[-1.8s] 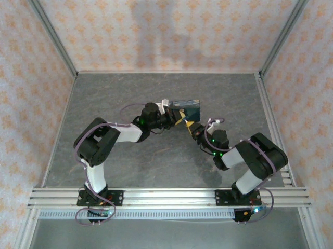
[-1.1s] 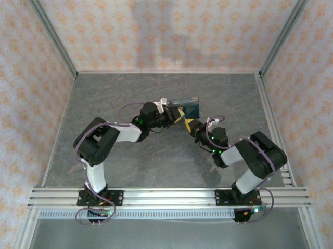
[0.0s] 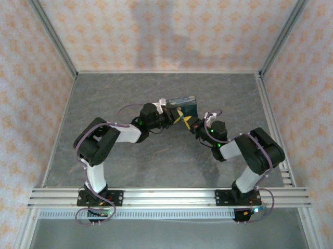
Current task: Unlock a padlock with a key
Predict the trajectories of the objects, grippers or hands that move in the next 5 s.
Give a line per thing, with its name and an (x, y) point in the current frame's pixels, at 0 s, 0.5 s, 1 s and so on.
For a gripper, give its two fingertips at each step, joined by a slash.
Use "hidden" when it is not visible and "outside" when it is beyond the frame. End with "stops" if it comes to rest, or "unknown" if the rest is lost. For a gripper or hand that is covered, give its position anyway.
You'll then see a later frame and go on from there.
small blue padlock: (182, 117) (181, 117) (180, 116) (179, 115) (179, 116) (182, 122) (183, 125) stops
small metal key: (184, 120) (183, 119) (182, 118) (181, 117) (181, 119) (184, 125) (185, 128) (184, 129) (184, 129) hidden hidden
robot's left gripper: (184, 115)/(185, 115) (183, 116)/(184, 115) (182, 114)/(183, 114) (181, 113)/(181, 112) (181, 115)/(181, 115) (183, 121)/(184, 121) (184, 124)/(184, 123) stops
robot's right gripper: (184, 119)/(184, 119) (183, 120)/(183, 120) (181, 118)/(181, 118) (180, 116)/(180, 116) (180, 118)/(180, 119) (184, 124)/(183, 127) (188, 124)/(190, 128) (188, 126)/(192, 126) (184, 131)/(189, 129) (181, 129)/(186, 127) (180, 129)/(185, 127)

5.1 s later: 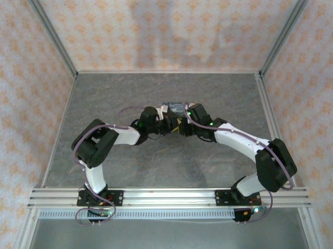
small blue padlock: (181, 126) hidden hidden hidden hidden hidden hidden hidden (173, 133) hidden hidden
robot's left gripper: (183, 125)/(183, 124) (183, 125)/(183, 124) (183, 124)/(183, 124) (183, 124)/(183, 124) (183, 124)/(183, 124) (182, 125)/(182, 125) (179, 129)/(180, 129) (174, 133)/(179, 131) (167, 135)/(173, 133) (153, 132)/(162, 129) (148, 133)/(157, 130)
robot's right gripper: (180, 130)/(185, 127) (179, 129)/(184, 127) (179, 132)/(183, 129) (179, 131)/(182, 129) (181, 131)/(182, 130) (180, 132)/(180, 132) (178, 137)/(183, 134) (179, 137)/(185, 135) (175, 140)/(181, 137) (171, 139)/(178, 136) (170, 138)/(177, 134)

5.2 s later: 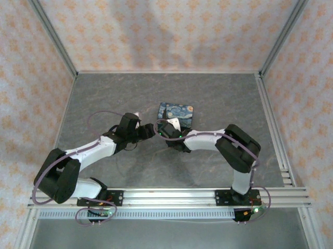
robot's left gripper: (148, 133)/(157, 130) (147, 131)/(156, 128) (146, 120)/(157, 116) (151, 119)/(161, 115) (155, 118)/(163, 115) (158, 115)/(161, 114) (158, 115)/(161, 113) (157, 114)/(160, 114) (157, 114)/(159, 113) (160, 114)/(161, 114) (160, 114)/(161, 114)
robot's right gripper: (171, 138)/(176, 136) (173, 137)/(174, 136) (173, 137)/(174, 136) (171, 139)/(171, 138) (167, 138)/(167, 137) (166, 136)/(166, 135) (165, 135)/(165, 135) (164, 135)/(164, 134) (164, 135)/(164, 135) (167, 134)/(167, 134) (161, 135)/(161, 135)

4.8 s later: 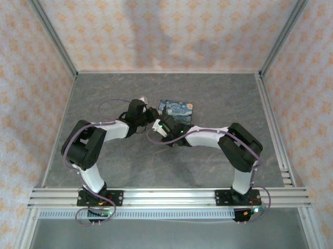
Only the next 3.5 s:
robot's left gripper: (160, 114)/(161, 113) (157, 117)/(161, 115) (145, 121)/(154, 118) (140, 128)/(150, 124) (139, 129)/(149, 125) (130, 125)/(147, 120) (100, 106)/(120, 103) (94, 119)/(113, 116)
robot's right gripper: (165, 135)/(165, 134) (166, 134)/(166, 133) (188, 128)/(188, 127) (206, 129)/(206, 129) (204, 133)/(209, 132) (206, 119)/(224, 117) (226, 118)/(245, 120) (229, 118)/(248, 121)

